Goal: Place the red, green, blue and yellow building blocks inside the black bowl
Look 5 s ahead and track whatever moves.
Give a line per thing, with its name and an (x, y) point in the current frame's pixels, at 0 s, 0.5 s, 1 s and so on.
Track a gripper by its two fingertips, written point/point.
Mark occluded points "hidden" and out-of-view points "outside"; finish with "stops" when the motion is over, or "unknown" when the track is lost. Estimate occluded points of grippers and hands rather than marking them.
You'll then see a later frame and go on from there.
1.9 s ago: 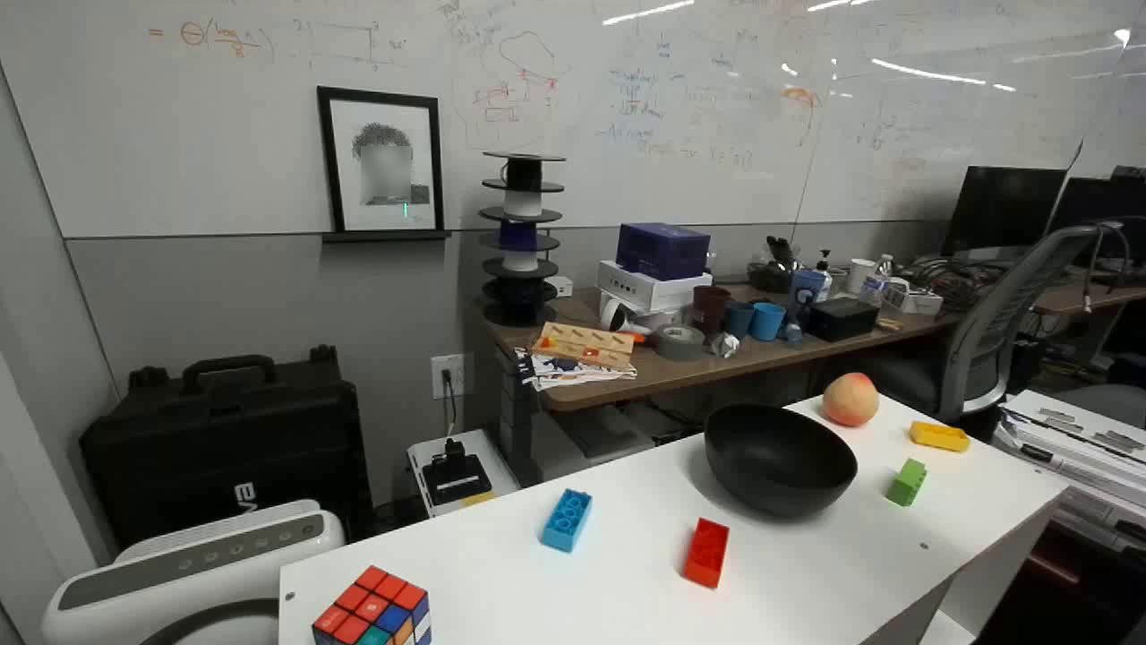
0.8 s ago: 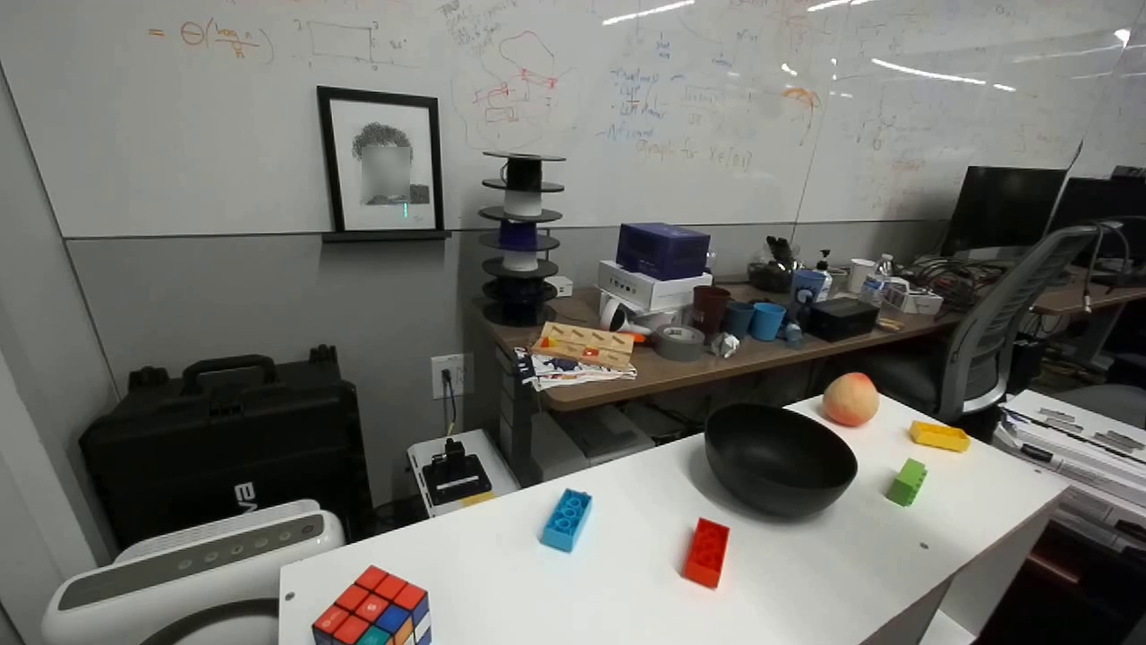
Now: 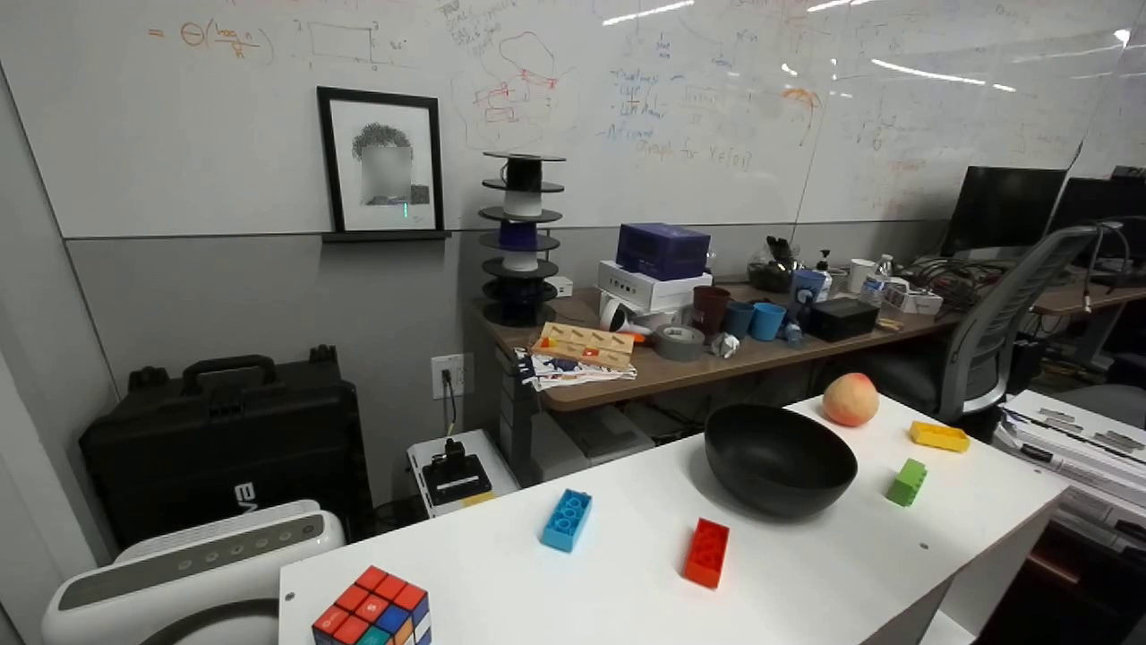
red building block: (707, 552) (707, 552) (707, 552) (707, 552) (707, 552) (707, 552) (707, 552) (702, 552) (705, 550) (726, 489) (834, 426)
gripper: outside outside outside (1024, 420)/(906, 404) (826, 474)/(732, 459) (769, 526)/(685, 516) (735, 546)/(654, 535) (720, 573)/(641, 564) (715, 567)/(681, 563) (740, 526)/(703, 521) (844, 429)/(806, 423)

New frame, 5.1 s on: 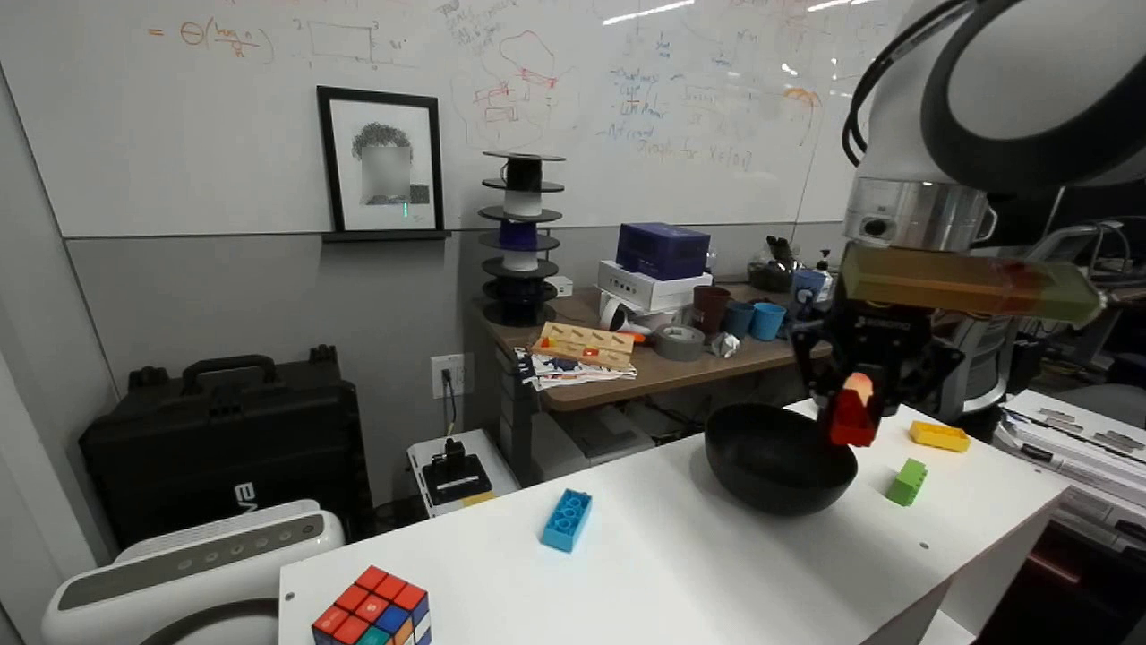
red building block: (851, 417) (851, 414) (825, 394) (807, 422) (789, 449) (778, 468) (782, 468) stops
gripper: (861, 433)/(823, 428) (860, 429)/(826, 423) (837, 410)/(800, 402) (839, 387)/(762, 370) (833, 427)/(750, 402) (864, 434)/(778, 412) (947, 402)/(848, 383) (1078, 418)/(970, 387) (1066, 420)/(967, 386) (997, 457)/(909, 426) (975, 489)/(892, 459)

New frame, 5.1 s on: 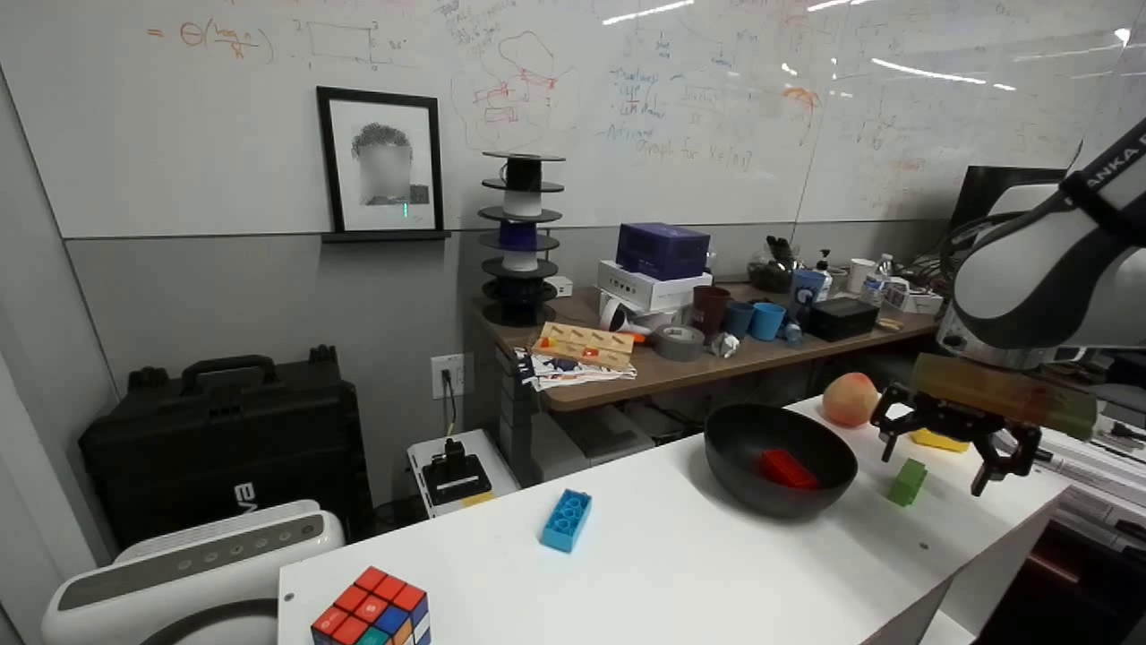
red building block: (788, 469) (788, 469) (788, 469) (786, 469) (785, 469) (774, 466) (751, 458) stops
green building block: (908, 482) (908, 482) (934, 499) (922, 440) (903, 368) (844, 431) (782, 472) stops
gripper: (972, 491)/(889, 462) (924, 495)/(875, 477) (939, 511)/(914, 502) (1021, 463)/(992, 453) (932, 364)/(907, 354) (847, 416)/(821, 407) (872, 396)/(800, 374) (1117, 376)/(1003, 360) outside/(1108, 381) outside/(1118, 381) (1029, 392)/(920, 385)

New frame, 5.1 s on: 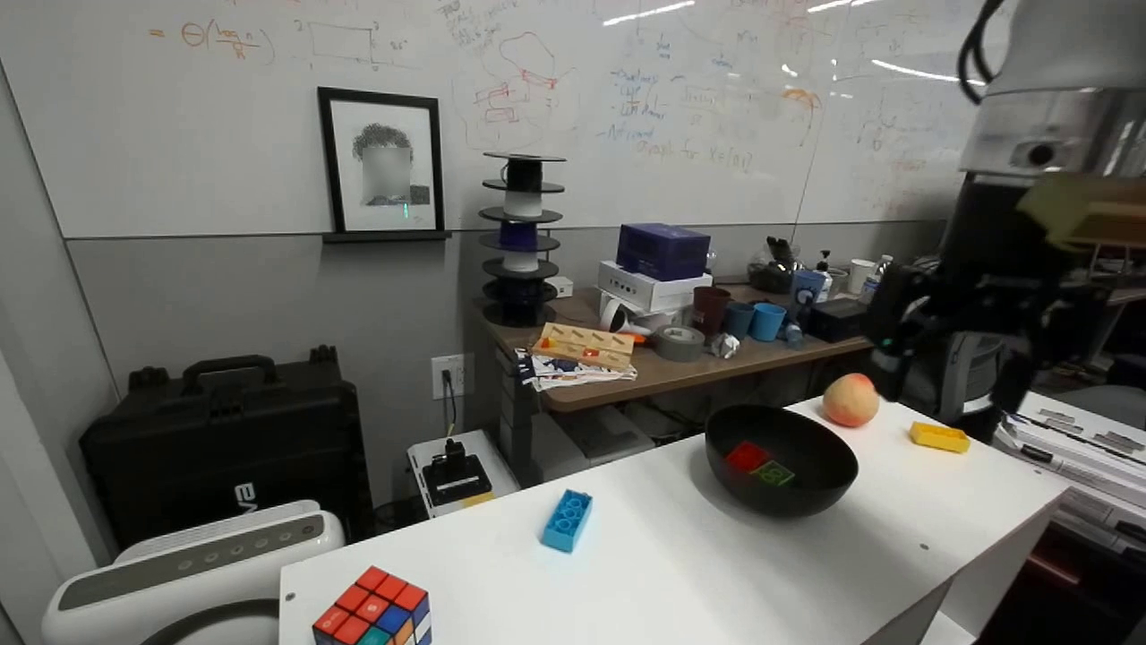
blue building block: (568, 520) (568, 520) (568, 520) (568, 520) (568, 520) (557, 497) (597, 407) (752, 387) (799, 473) stops
gripper: (994, 405)/(887, 398) (750, 444)/(659, 435) (656, 476)/(577, 458) (608, 503)/(531, 485) (588, 529)/(521, 515) (573, 500)/(543, 494) (606, 394)/(577, 386) (772, 388)/(743, 381) (836, 430)/(776, 418) (844, 347)/(769, 324) (1041, 374)/(955, 336)

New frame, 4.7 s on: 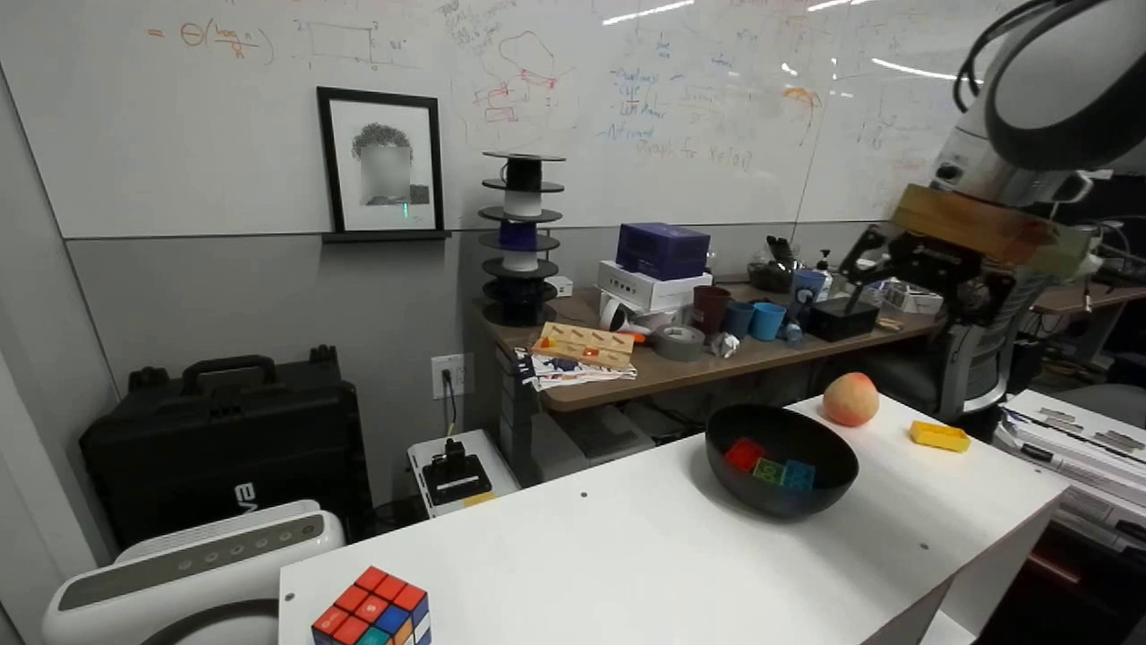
yellow building block: (938, 435) (938, 435) (938, 435) (938, 435) (938, 435) (938, 435) (938, 435) (937, 433) (925, 429) (884, 418) (842, 407)
gripper: (925, 344)/(848, 314) (1064, 382)/(975, 343) (1048, 383)/(961, 345) (1055, 375)/(979, 335) (1053, 399)/(991, 365) (973, 413)/(932, 381) (935, 443)/(901, 413) (939, 450)/(910, 425) (948, 446)/(931, 433) (921, 402)/(900, 390) (851, 396)/(825, 381)

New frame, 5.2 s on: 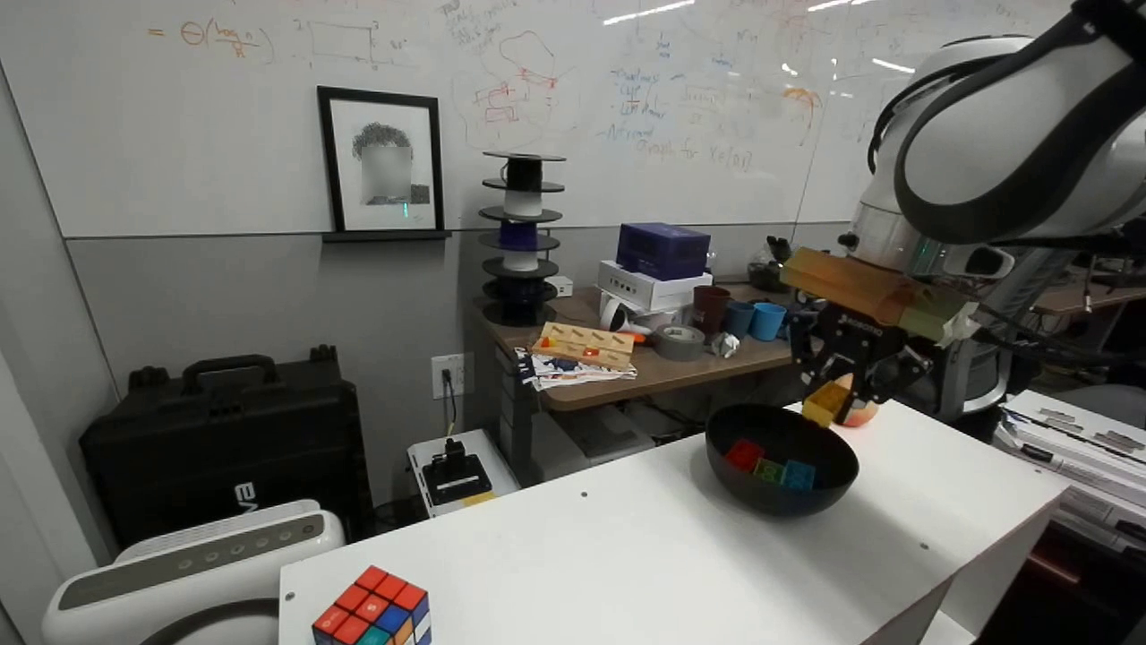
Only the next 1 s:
yellow building block: (825, 403) (814, 472) (813, 477)
gripper: (840, 421)/(810, 406) (869, 436)/(800, 404) (933, 385)/(846, 358)

